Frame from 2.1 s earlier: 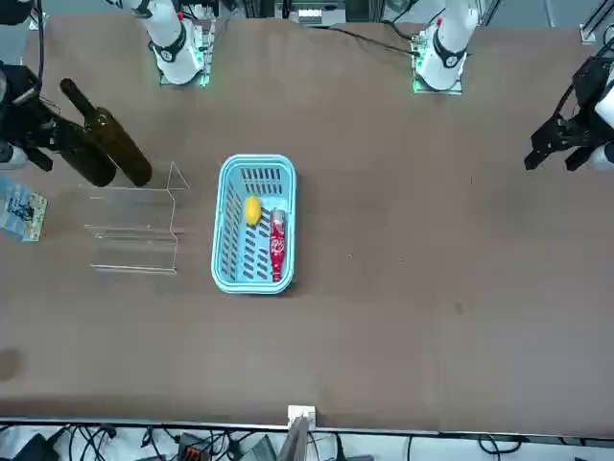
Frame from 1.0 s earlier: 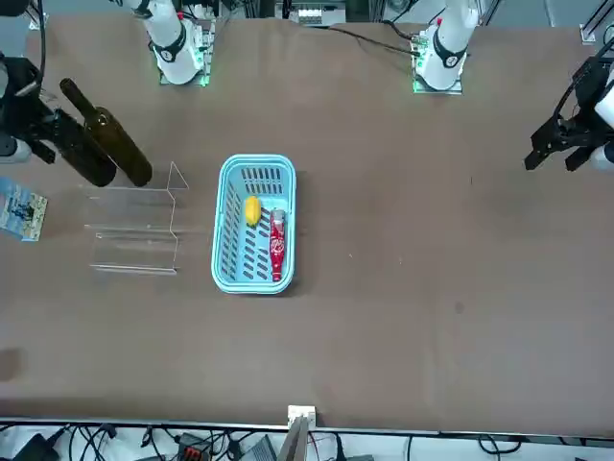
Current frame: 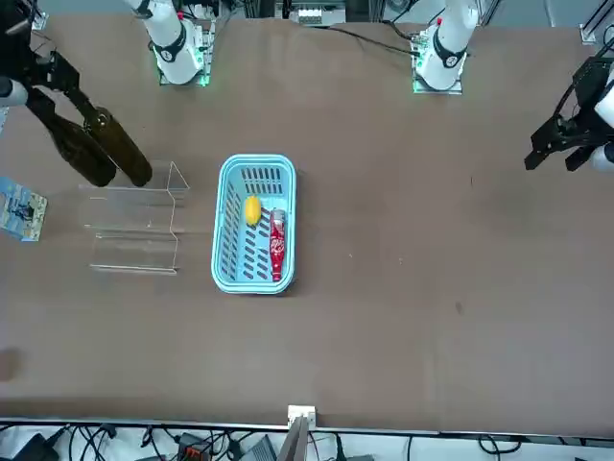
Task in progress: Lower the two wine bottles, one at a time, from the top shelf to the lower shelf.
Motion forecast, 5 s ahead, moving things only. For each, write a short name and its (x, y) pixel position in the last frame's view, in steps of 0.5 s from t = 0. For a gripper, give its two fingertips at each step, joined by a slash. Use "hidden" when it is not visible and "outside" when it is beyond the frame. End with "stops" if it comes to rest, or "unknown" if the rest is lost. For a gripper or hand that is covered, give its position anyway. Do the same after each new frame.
olive high-shouldered wine bottle: (111, 137) (111, 137) (111, 137) (111, 137) (111, 137) (111, 137) (111, 137) (111, 137) (109, 143) (107, 149) (105, 155)
left gripper: (92, 107)/(53, 111) (92, 102)/(59, 108) (93, 100)/(64, 106) (93, 99)/(66, 104) (93, 98)/(67, 102) (92, 97)/(67, 101) (91, 97)/(67, 101) (90, 97)/(68, 101) (86, 101)/(65, 106) (83, 106)/(62, 110) (79, 110)/(59, 115)

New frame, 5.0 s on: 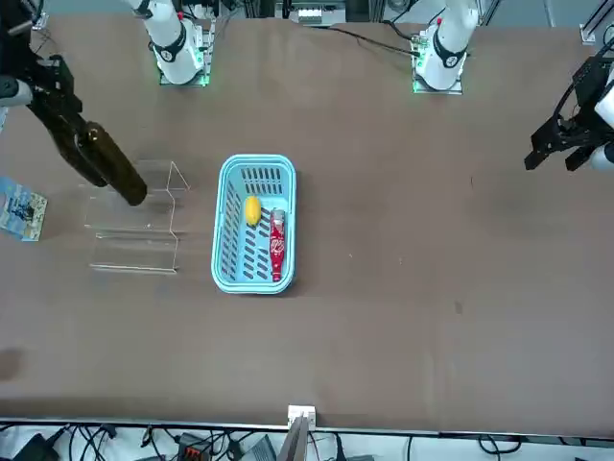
olive high-shouldered wine bottle: (105, 155) (104, 197) (112, 228) (121, 233) (127, 232) stops
left gripper: (79, 110)/(59, 115) (78, 157)/(57, 163) (87, 193)/(67, 202) (98, 201)/(80, 211) (104, 204)/(87, 213) (108, 203)/(86, 215) (104, 193)/(73, 208) (81, 170)/(46, 185) (51, 120)/(12, 137) (44, 94)/(3, 107) (46, 89)/(9, 99)

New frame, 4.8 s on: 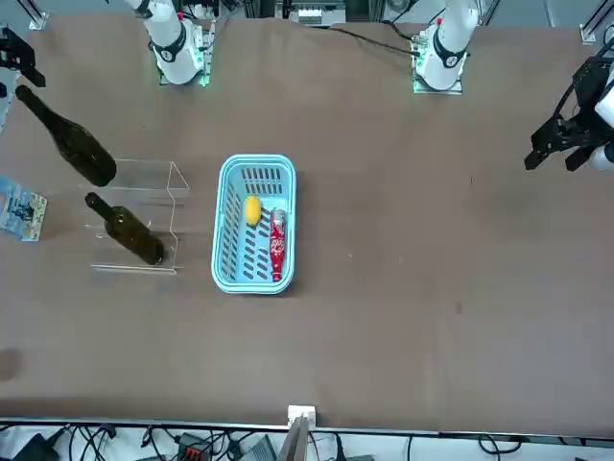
dark slope-shouldered wine bottle: (75, 144) (75, 144) (75, 144) (75, 144) (75, 144) (74, 147) (71, 153) (64, 174) (64, 206) (71, 224) (78, 232)
left gripper: (43, 85)/(4, 96) (49, 92)/(13, 102) (50, 98)/(17, 108) (51, 100)/(19, 109) (49, 101)/(22, 109) (46, 104)/(23, 111) (43, 109)/(20, 117) (35, 132)/(13, 141) (36, 169)/(15, 181) (44, 188)/(24, 202) (51, 197)/(31, 212)

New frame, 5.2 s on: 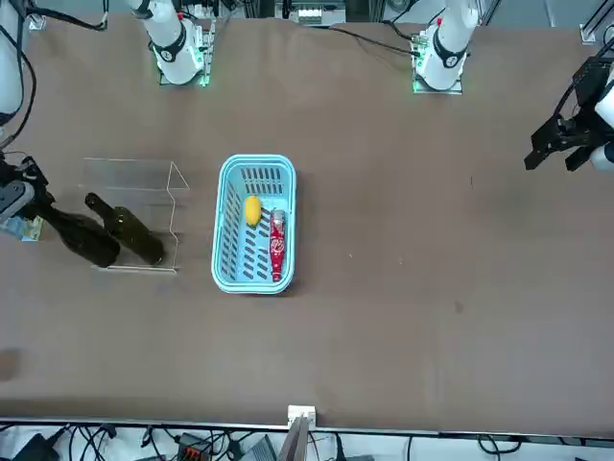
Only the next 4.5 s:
left gripper: (54, 202)/(35, 216) (58, 204)/(39, 219) (61, 207)/(43, 222) (65, 207)/(43, 226) (60, 199)/(27, 229) (41, 181)/(5, 209) (46, 145)/(7, 164) (69, 132)/(24, 143) (79, 134)/(36, 140) (77, 137)/(35, 141)

